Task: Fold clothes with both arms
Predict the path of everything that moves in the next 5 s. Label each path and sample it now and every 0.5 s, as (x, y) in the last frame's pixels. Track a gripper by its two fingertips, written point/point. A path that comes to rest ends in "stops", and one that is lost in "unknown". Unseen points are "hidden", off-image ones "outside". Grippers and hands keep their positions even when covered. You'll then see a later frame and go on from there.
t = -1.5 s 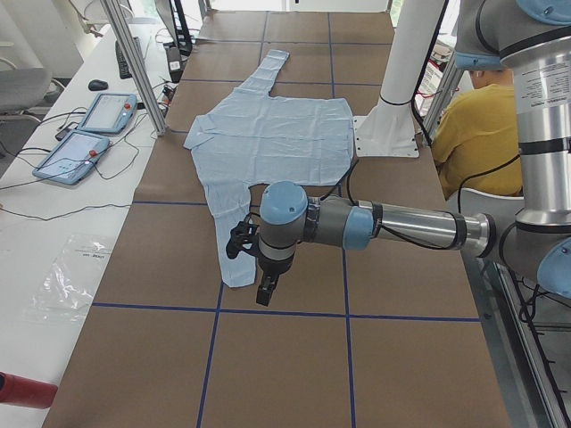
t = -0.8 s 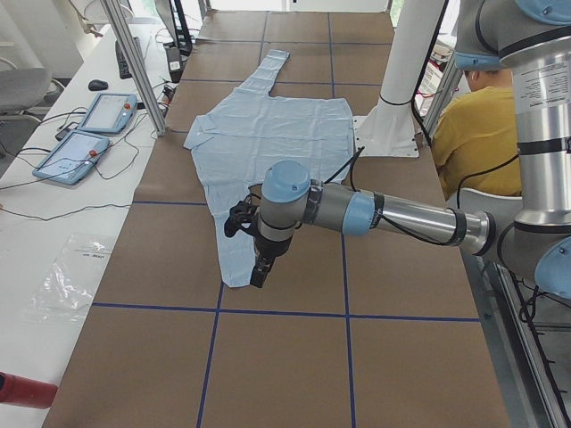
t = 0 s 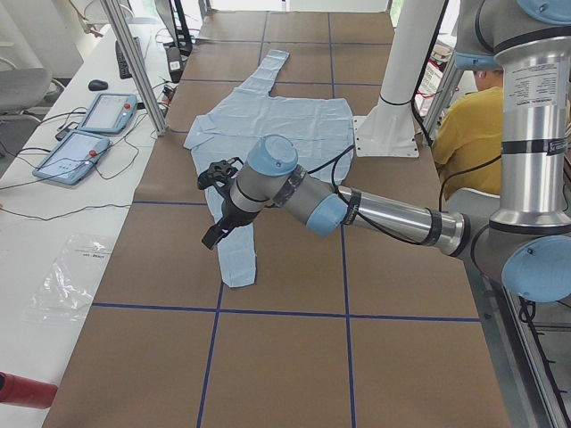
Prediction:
robot's right gripper: (284, 4)/outside (277, 20)/(278, 13) (276, 45)/(279, 39) (280, 55)/(282, 49) (282, 56)/(284, 51) (283, 54)/(283, 54) (274, 47)/(274, 47) (255, 40)/(255, 40) (242, 63)/(242, 63) (242, 104)/(242, 104) (252, 132)/(252, 132)

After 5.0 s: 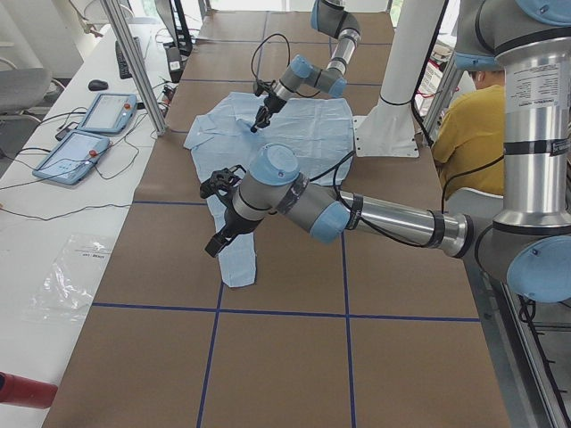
robot's left gripper: (213, 253)/(237, 232) (213, 256)/(236, 235) (209, 254)/(233, 234) (220, 266)/(237, 242) (239, 277)/(248, 256) (247, 281)/(255, 262) (248, 284)/(255, 266) (249, 283)/(255, 266) (250, 283)/(257, 267) (252, 280)/(256, 271) (254, 261)/(254, 261)
robot's right gripper: (252, 133)/(252, 133) (255, 141)/(255, 136) (234, 106)/(239, 96) (238, 47)/(239, 39) (253, 21)/(253, 14) (259, 17)/(259, 10) stops

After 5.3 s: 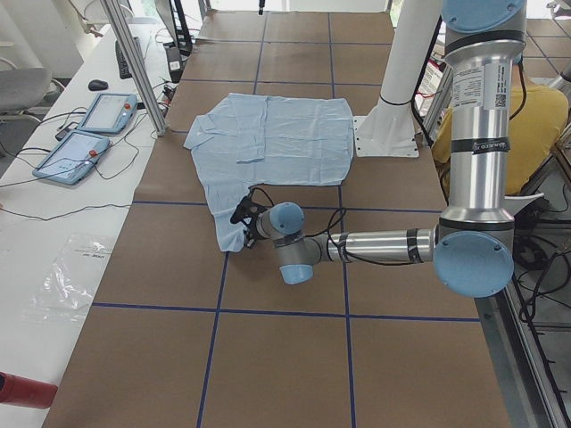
robot's left gripper: (248, 232)/(248, 232) (228, 161)/(228, 160) (242, 105)/(242, 104) (260, 98)/(260, 97) (270, 106)/(274, 92) (265, 116)/(273, 100) (245, 133)/(257, 118) (225, 153)/(242, 140) (223, 157)/(240, 144) stops
robot's right gripper: (261, 17)/(261, 10) (261, 17)/(261, 10) (261, 17)/(261, 10) (261, 17)/(261, 10) (260, 17)/(261, 10) (261, 23)/(262, 16) (254, 56)/(256, 47) (247, 85)/(248, 72) (243, 112)/(243, 96) (251, 123)/(250, 106) (256, 121)/(254, 103)

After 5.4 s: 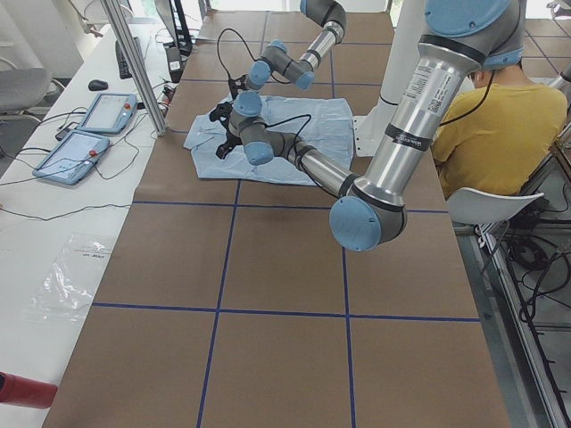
robot's left gripper: (223, 157)/(240, 144) (225, 154)/(241, 141) (244, 156)/(256, 139) (287, 166)/(293, 146) (321, 177)/(322, 157) (336, 184)/(335, 170) (337, 184)/(337, 176) (337, 184)/(337, 179) (337, 177)/(337, 177) (334, 172)/(334, 172) (331, 169)/(331, 169)
robot's right gripper: (249, 108)/(244, 90) (238, 85)/(233, 70) (261, 64)/(260, 53) (288, 62)/(290, 56) (308, 77)/(310, 69) (317, 84)/(319, 75) (319, 85)/(320, 76) (319, 85)/(321, 76) (322, 87)/(324, 78) (329, 91)/(331, 83) (334, 97)/(337, 91)

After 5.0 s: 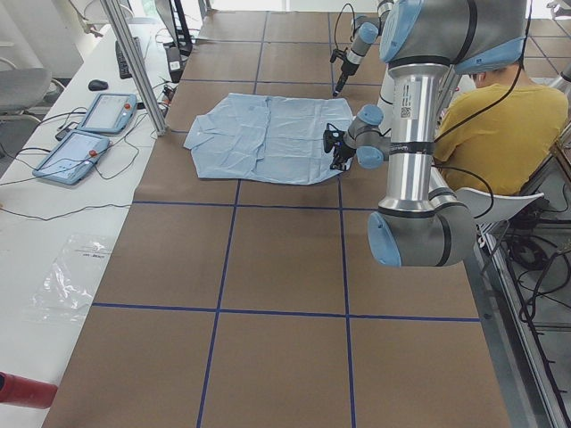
light blue shirt: (270, 138) (270, 138) (270, 138) (270, 138) (275, 132) (279, 125) (280, 123) (275, 127) (269, 131) stops
robot's left gripper: (331, 169)/(331, 169) (330, 167)/(330, 167) (330, 166)/(330, 166) (330, 166)/(330, 166) (331, 163)/(331, 163) (343, 136)/(343, 136) (360, 103)/(360, 103) (319, 110)/(319, 110) (276, 120)/(276, 120) (254, 142)/(254, 142) (243, 164)/(243, 164)
robot's right gripper: (334, 97)/(337, 91) (337, 103)/(339, 97) (340, 104)/(341, 100) (342, 104)/(343, 101) (341, 99)/(341, 99) (347, 69)/(347, 69) (349, 53)/(349, 53) (323, 49)/(323, 49) (279, 54)/(279, 54) (257, 75)/(257, 75) (253, 86)/(253, 86)

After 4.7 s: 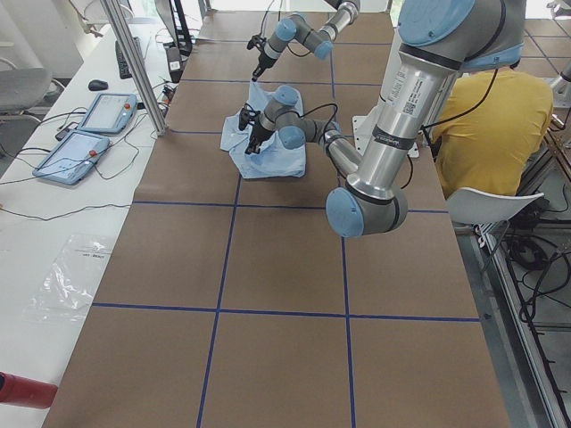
light blue shirt: (267, 134) (267, 134) (267, 134) (267, 135) (267, 135) (267, 135) (267, 135) (264, 142) (255, 147) (244, 152) (236, 155)
robot's left gripper: (247, 154)/(247, 154) (243, 167)/(243, 167) (243, 167)/(243, 167) (251, 163)/(255, 151) (278, 176)/(283, 158) (292, 177)/(295, 162) (299, 170)/(300, 170) (289, 179)/(289, 179) (226, 187)/(226, 187) (185, 170)/(185, 170) (169, 169)/(174, 162)

